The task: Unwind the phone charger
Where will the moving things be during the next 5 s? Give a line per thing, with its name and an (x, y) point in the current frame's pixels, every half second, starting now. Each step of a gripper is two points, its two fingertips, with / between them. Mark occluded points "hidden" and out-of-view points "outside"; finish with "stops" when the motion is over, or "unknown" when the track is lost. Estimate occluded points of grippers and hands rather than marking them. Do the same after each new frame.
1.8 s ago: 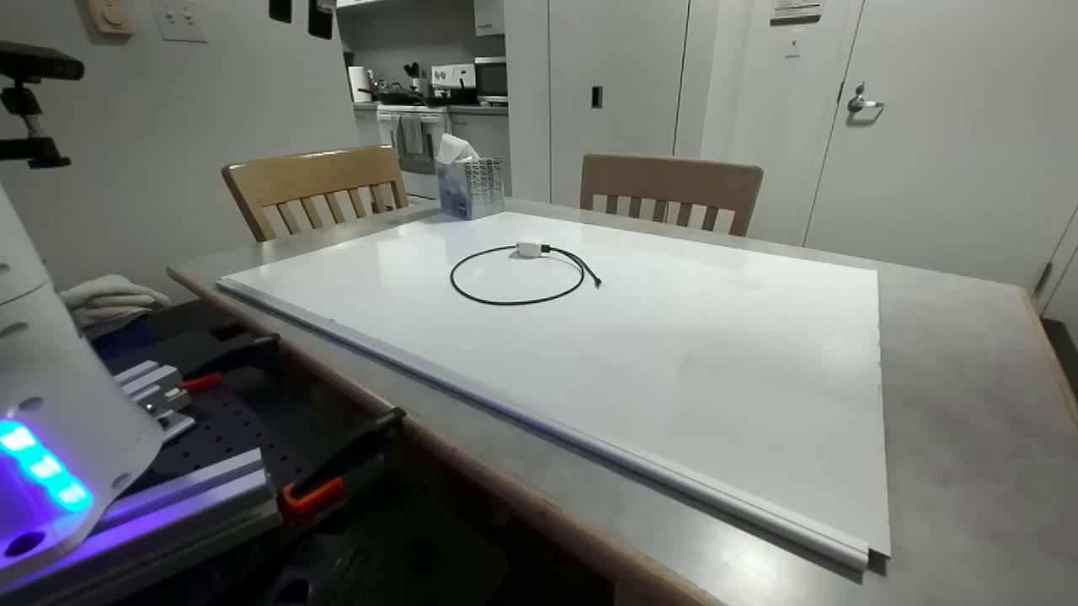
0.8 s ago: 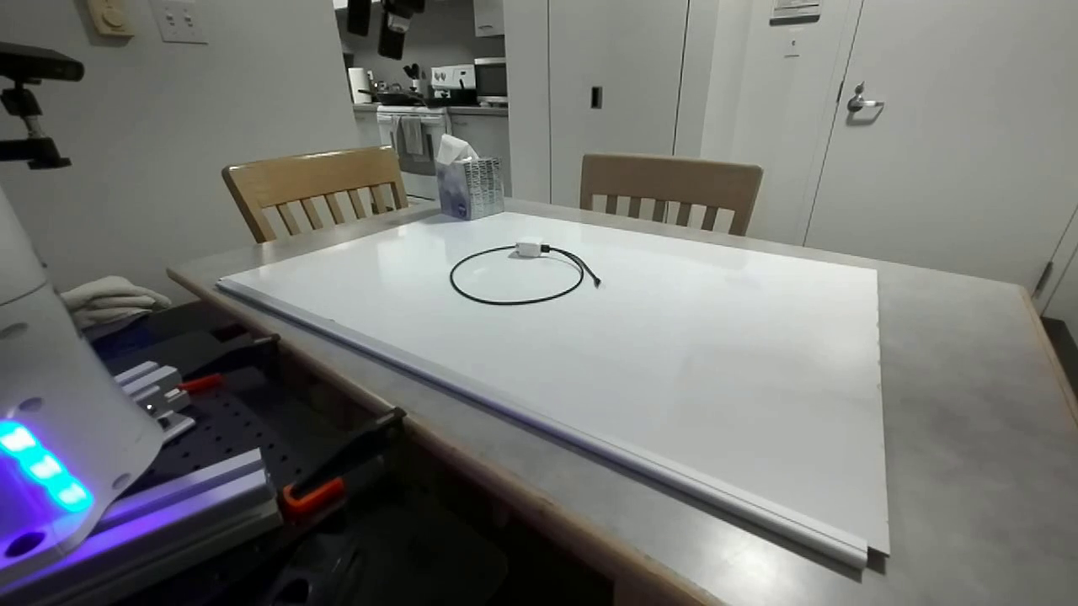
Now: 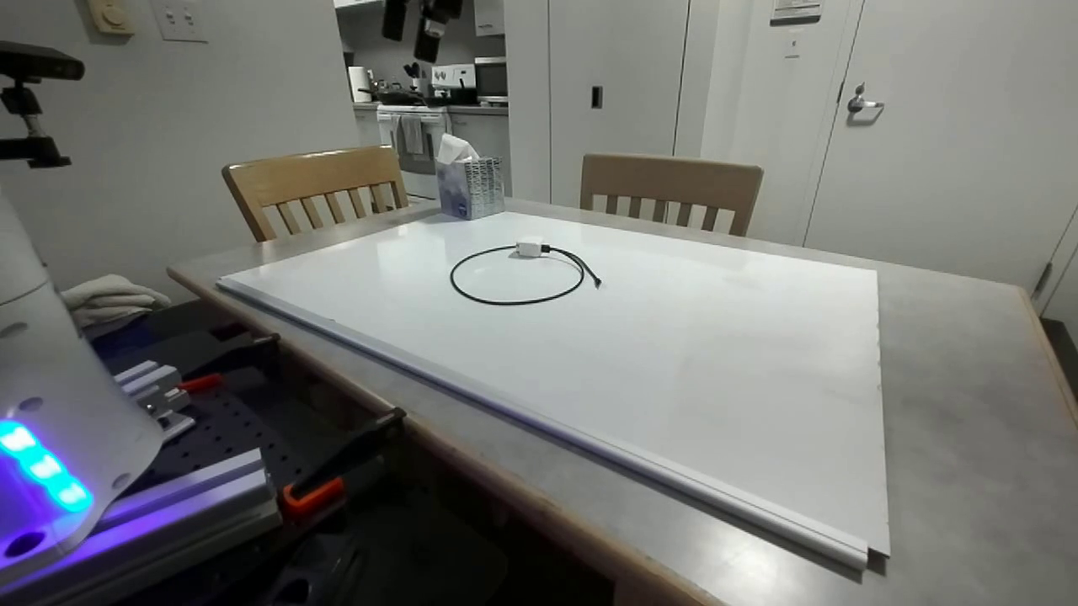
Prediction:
gripper: (433, 62)/(400, 42) (502, 91)/(458, 71) (481, 88)/(443, 65) (488, 97)/(474, 82) (494, 102)/(485, 89) (497, 118)/(491, 109) (504, 143)/(499, 135) (504, 143)/(499, 140) (506, 151)/(496, 157) (507, 164)/(502, 177) (502, 177)/(502, 189)

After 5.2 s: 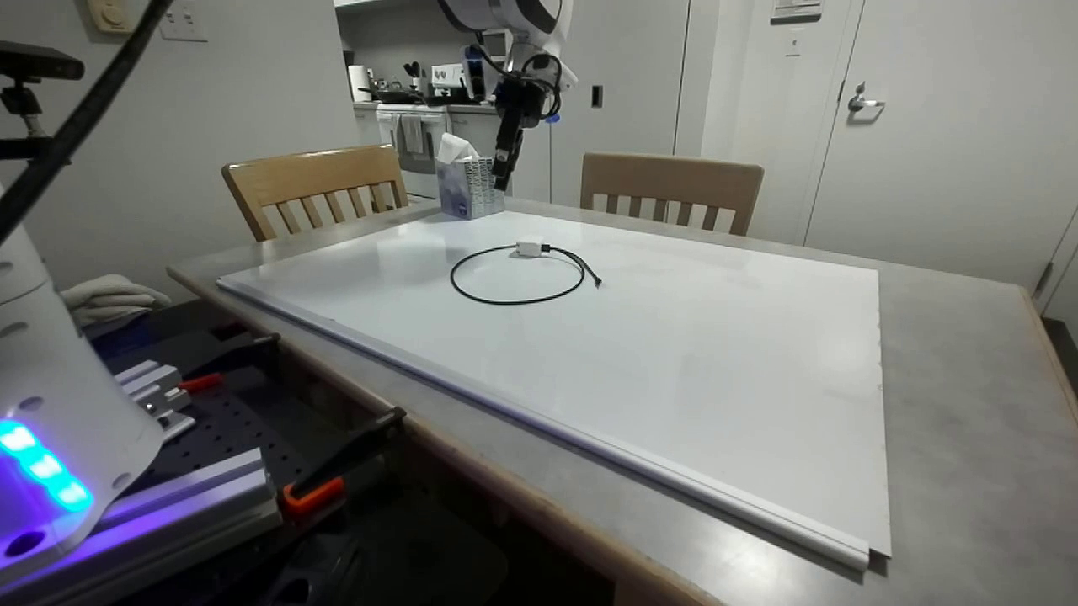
gripper: (501, 178)/(501, 190) (522, 186)/(524, 191) (545, 206)/(548, 202) (528, 214)/(538, 208) (509, 218)/(524, 210) (530, 229)/(542, 216) (530, 234)/(543, 215) (510, 239)/(526, 219) (515, 238)/(530, 217) (509, 243)/(525, 223) (508, 249)/(525, 228)

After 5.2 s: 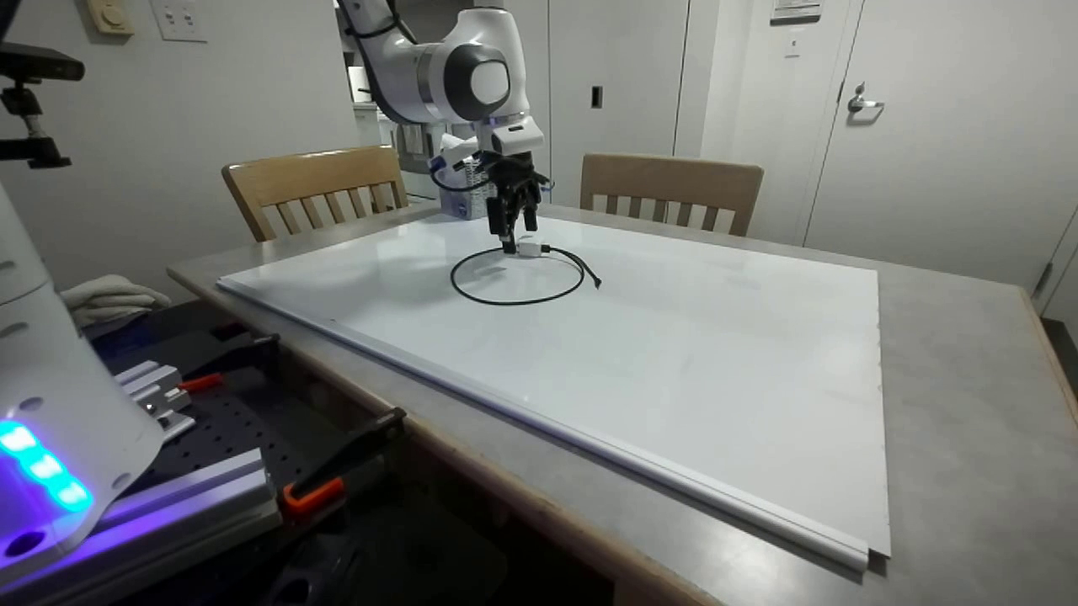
white phone charger with black cable: (524, 269) (524, 269) (524, 269) (524, 269) (525, 271) (527, 272) (529, 274) (530, 277) (533, 281) (537, 287) (533, 291)
gripper: (513, 250)/(531, 229) (521, 250)/(537, 229) (526, 251)/(540, 228) (518, 254)/(531, 235) (520, 253)/(528, 240) (523, 254)/(531, 243) (536, 257)/(546, 248) (536, 258)/(546, 249) (550, 270)/(565, 262) (568, 279)/(590, 273) (563, 281)/(590, 279)

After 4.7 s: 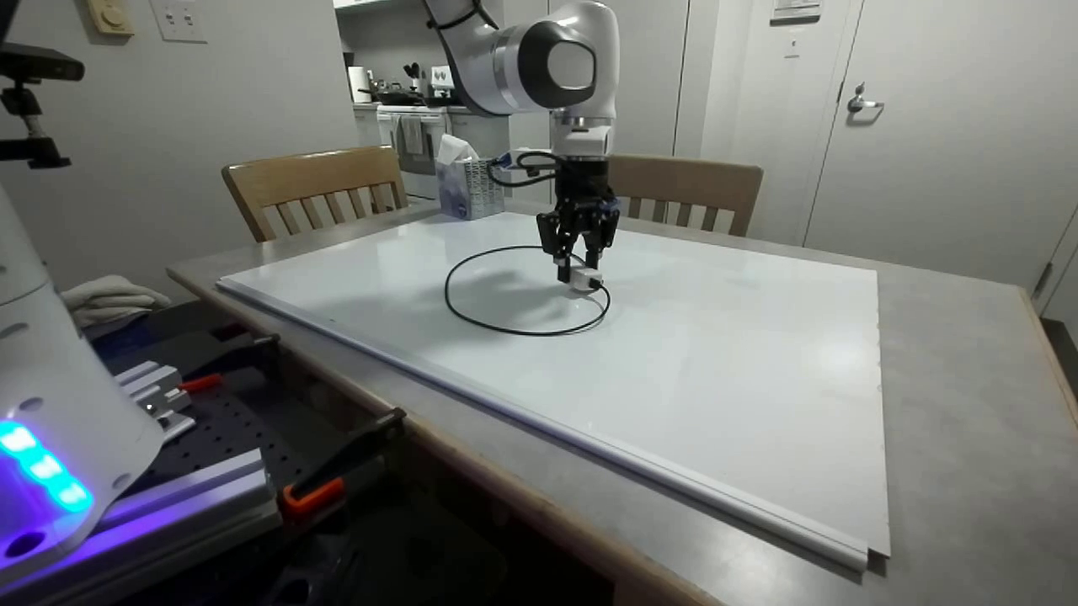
white phone charger with black cable: (537, 288) (532, 292) (531, 297) (532, 299) (532, 301) (533, 302) (539, 306) (542, 309) stops
gripper: (568, 279)/(590, 273) (564, 285)/(592, 284) (568, 289)/(599, 289) (577, 294)/(611, 298) (592, 302)/(626, 309) (593, 302)/(626, 310) (619, 318)/(649, 333) (625, 323)/(654, 338) (635, 331)/(661, 350) (641, 335)/(665, 355) (645, 337)/(667, 358)

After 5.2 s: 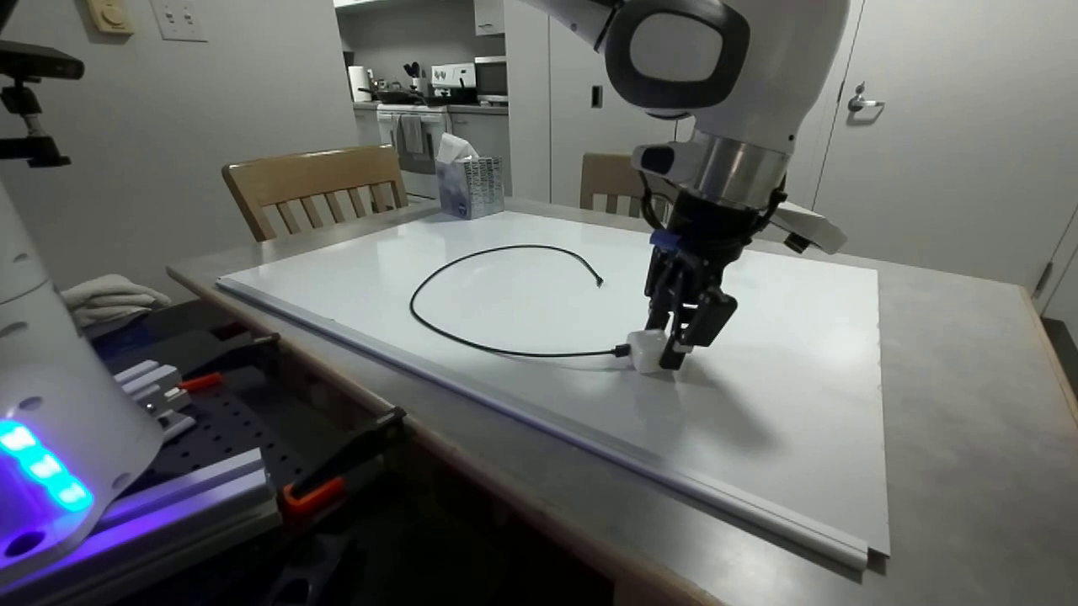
gripper: (651, 341)/(670, 365) (656, 354)/(674, 384) (654, 337)/(688, 374) (631, 288)/(680, 320) (596, 274)/(659, 304) (588, 270)/(654, 298) (616, 261)/(685, 267) (621, 254)/(688, 254) (602, 246)/(663, 246) (578, 247)/(635, 247) (572, 262)/(625, 258)

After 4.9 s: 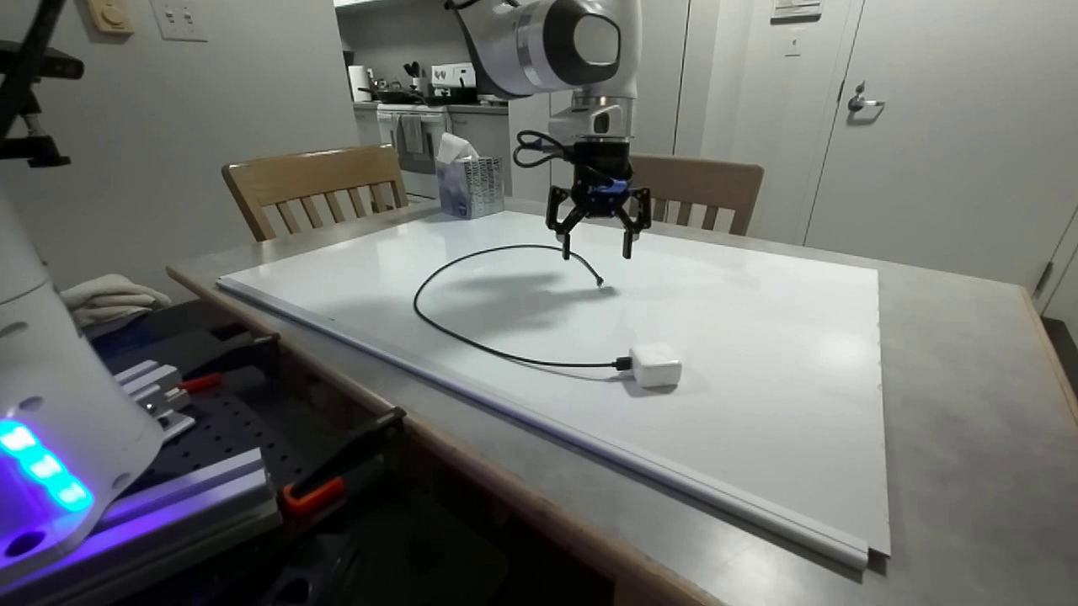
gripper: (570, 259)/(625, 256) (583, 274)/(634, 267) (592, 278)/(628, 271) (588, 277)/(625, 271) (593, 279)/(617, 275) (605, 277)/(608, 277) (619, 272)/(622, 272) (629, 270)/(633, 269) (648, 238)/(651, 236) (657, 227)/(659, 225) (634, 193)/(635, 190)

